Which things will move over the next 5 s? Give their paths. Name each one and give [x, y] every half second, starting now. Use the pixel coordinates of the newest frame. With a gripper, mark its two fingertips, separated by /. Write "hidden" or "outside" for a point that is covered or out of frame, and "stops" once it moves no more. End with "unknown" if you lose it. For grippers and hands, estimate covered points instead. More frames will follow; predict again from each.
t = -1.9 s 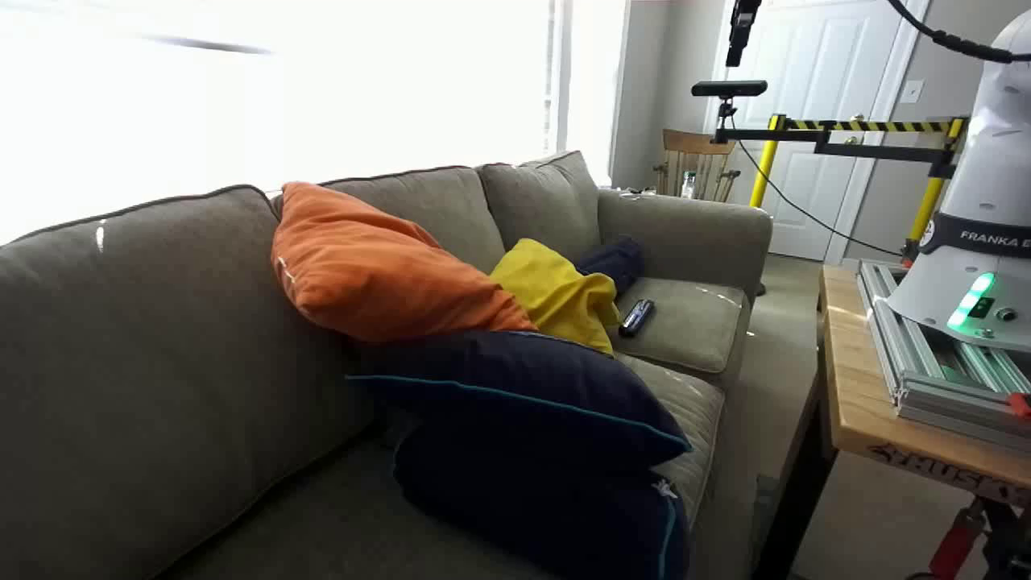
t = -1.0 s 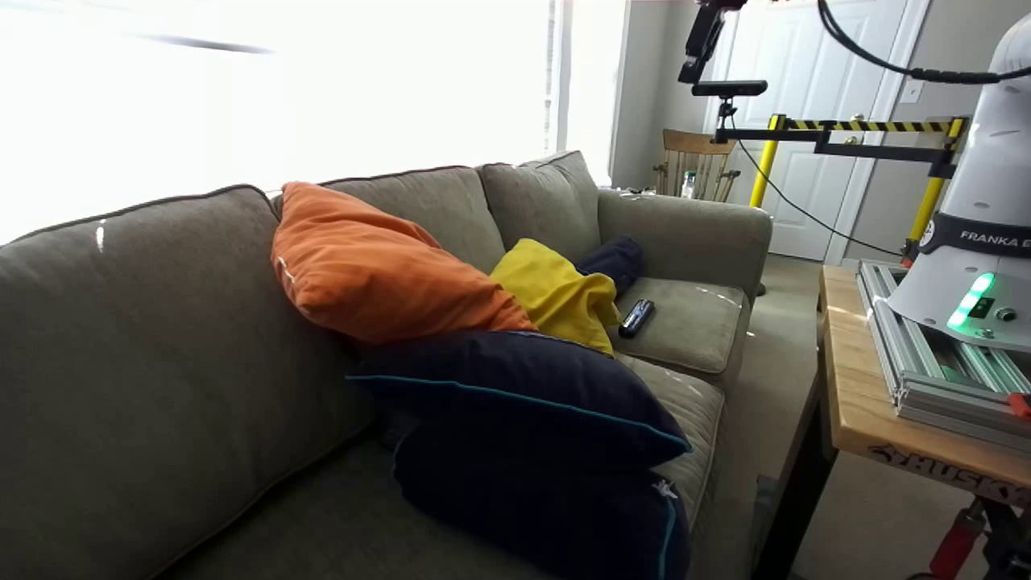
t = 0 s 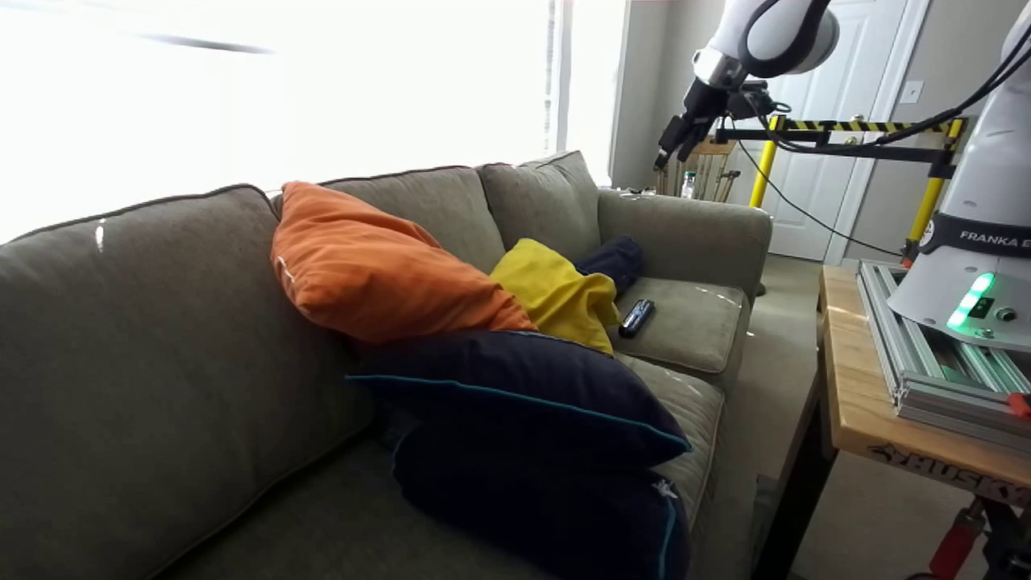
gripper: [679, 160]/[659, 167] [700, 216]/[676, 221] [701, 218]/[677, 224] [694, 221]/[673, 226] [642, 225]/[630, 229] [640, 248]/[637, 260] [664, 298]/[658, 308] [652, 327]/[645, 337] [620, 332]/[613, 346] [601, 343]/[597, 360] [600, 343]/[594, 351]

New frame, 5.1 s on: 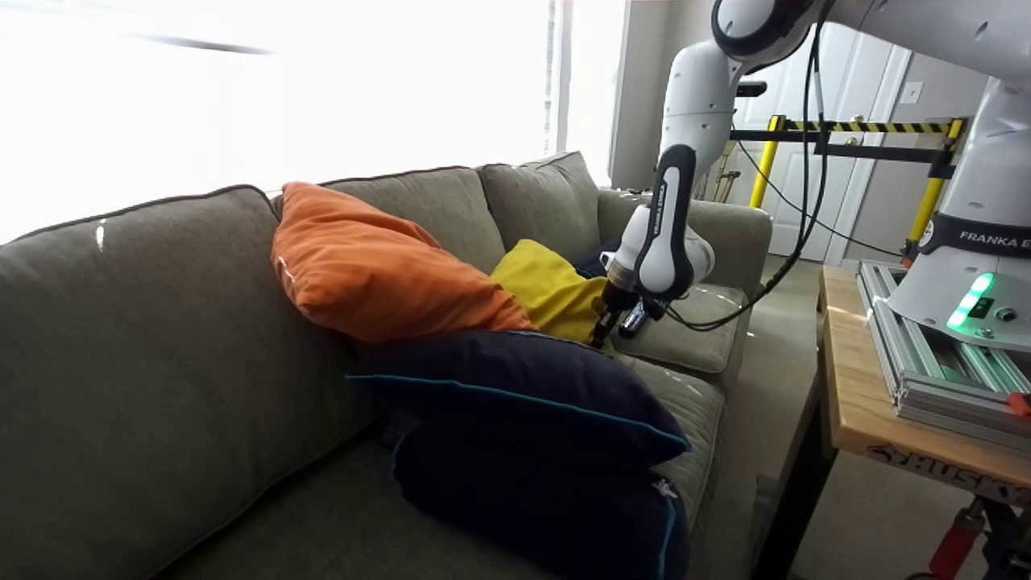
yellow pillow: [553, 300] [581, 309] [596, 316] [597, 315] [601, 313] [608, 334] [611, 347] stops
gripper: [601, 340]/[596, 347] [638, 314]/[637, 315] [673, 302]/[672, 303] [661, 294]/[659, 294] [660, 280]/[658, 280] [665, 281]/[659, 281] [633, 240]/[615, 235] [597, 226]/[584, 212] [582, 263]/[572, 251] [555, 292]/[544, 275] [519, 309]/[507, 290]

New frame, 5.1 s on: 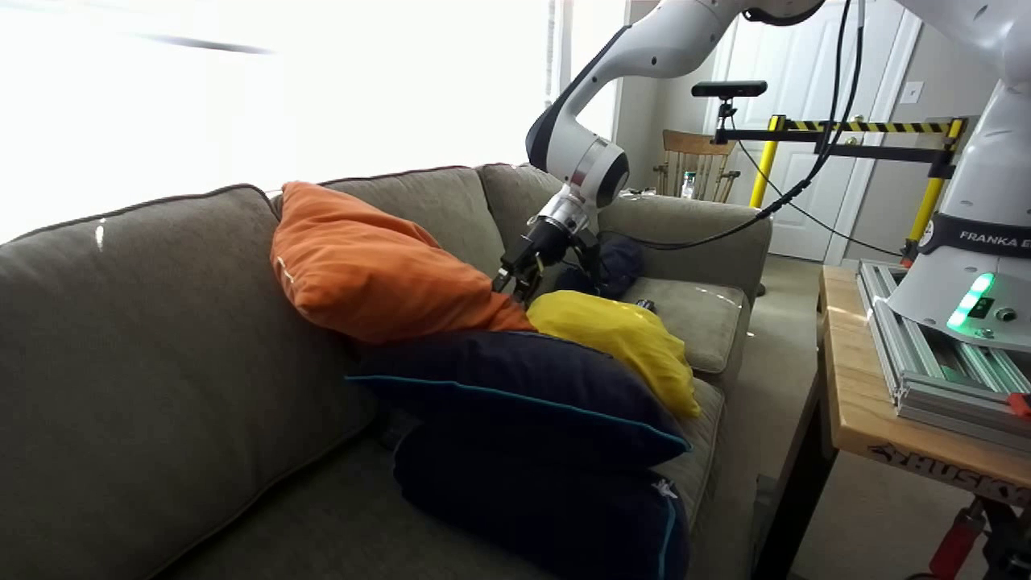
orange pillow: [388, 272] [378, 278] [411, 271] [475, 274] [557, 269] [567, 271] [574, 271] [578, 272] [584, 280] [586, 303] [586, 305]
square navy pillow with teal piping: [520, 398] [514, 402] [529, 386] stops
gripper: [509, 313]/[497, 294] [482, 323]/[474, 314] [503, 268]/[500, 266] [571, 232]/[569, 231] [599, 204]/[598, 203] [609, 214]/[608, 214] [622, 209]/[622, 209] [623, 209]/[623, 209] [633, 213]/[632, 213] [629, 206]/[628, 206] [613, 202]/[605, 201]

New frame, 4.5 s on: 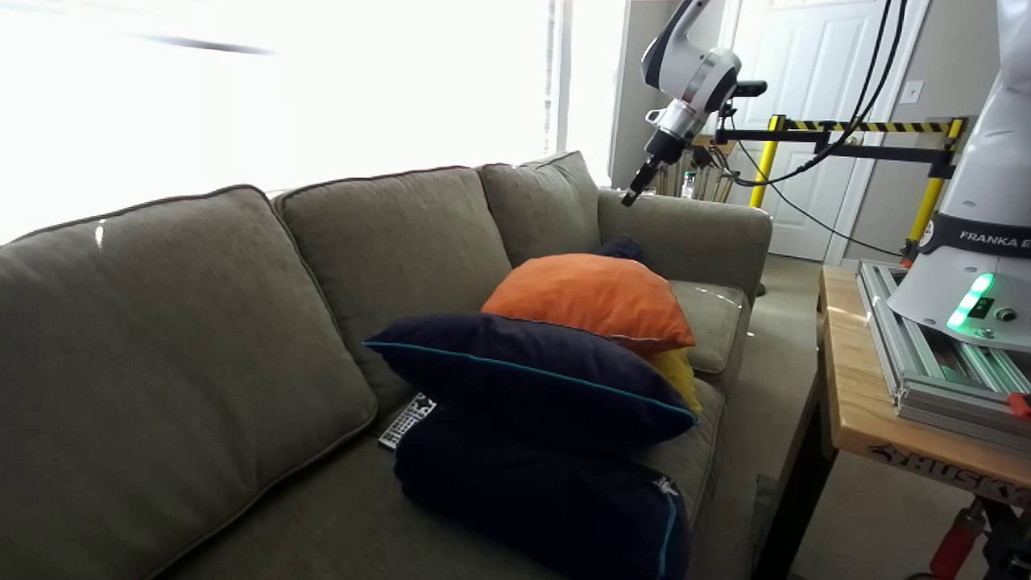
gripper: [629, 205]/[627, 205] [612, 204]/[603, 202] [606, 235]/[594, 231] [604, 260]/[594, 259] [610, 284]/[614, 296] [614, 302]/[628, 329] [611, 289]/[621, 318] [628, 294]/[630, 322] stops

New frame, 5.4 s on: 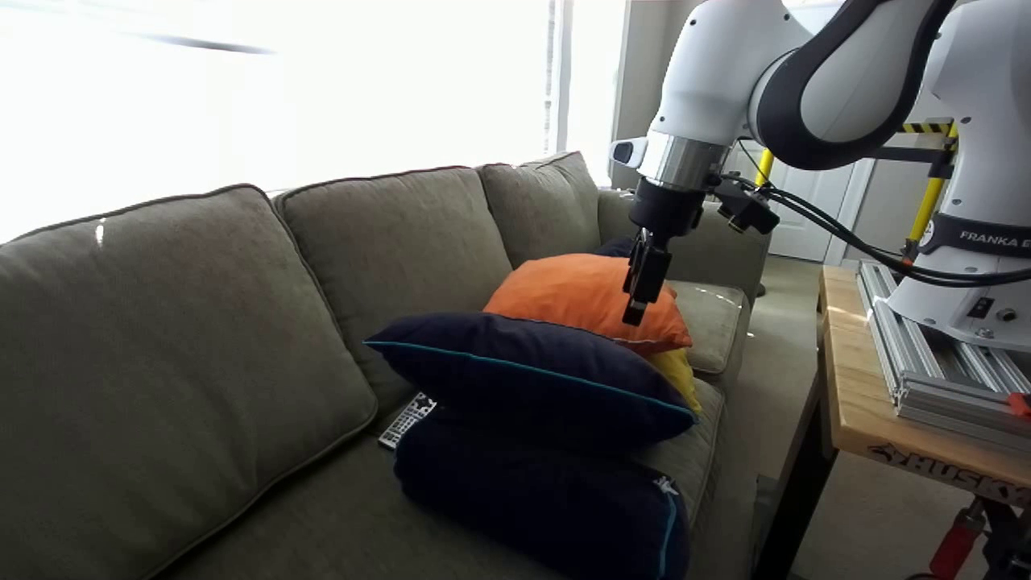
square navy pillow with teal piping: [533, 382] [533, 382] [533, 382] [527, 386] [524, 389] [524, 389] [525, 390] [519, 384] [515, 358] [511, 324] [529, 312]
gripper: [628, 292]/[629, 320] [622, 295]/[624, 325] [612, 320]/[611, 357] [595, 339]/[591, 384] [582, 347]/[572, 391] [597, 361]/[597, 410] [600, 378]/[604, 407] [588, 376]/[588, 383] [559, 306]/[558, 310] [532, 230]/[530, 232] [511, 159]/[509, 161]

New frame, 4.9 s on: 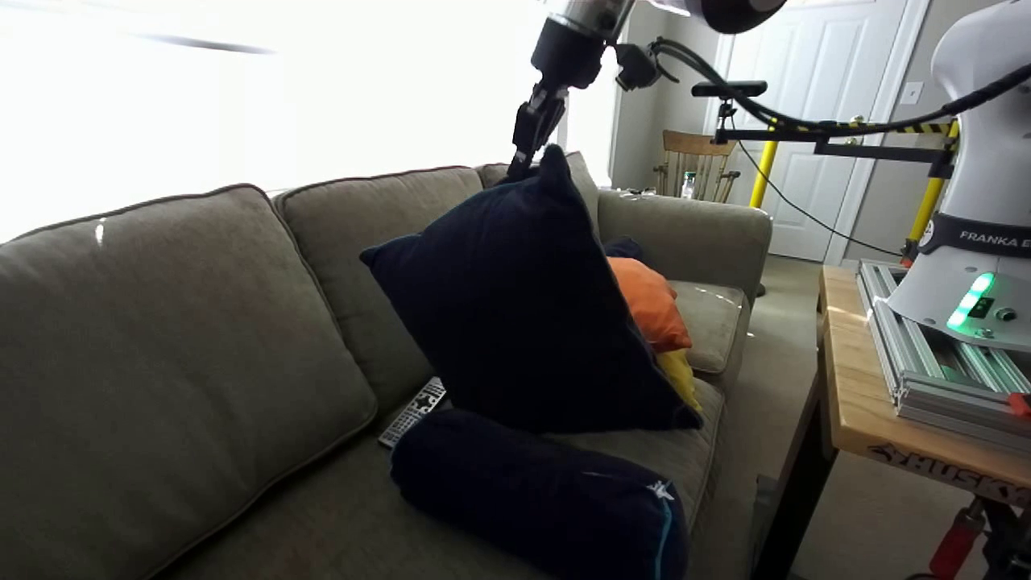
square navy pillow with teal piping: [522, 306] [576, 353] [584, 358] [589, 359] [590, 359] [590, 359] [590, 359] [591, 361] [596, 367] [589, 365] [580, 346]
gripper: [515, 173]/[513, 175] [502, 73]/[499, 72] [536, 110]/[525, 114] [586, 170]/[572, 180] [636, 231]/[635, 241] [648, 212]/[648, 221] [647, 238]/[646, 249] [638, 281]/[635, 295] [648, 310]/[645, 326] [631, 315]/[628, 322] [604, 277]/[604, 278]

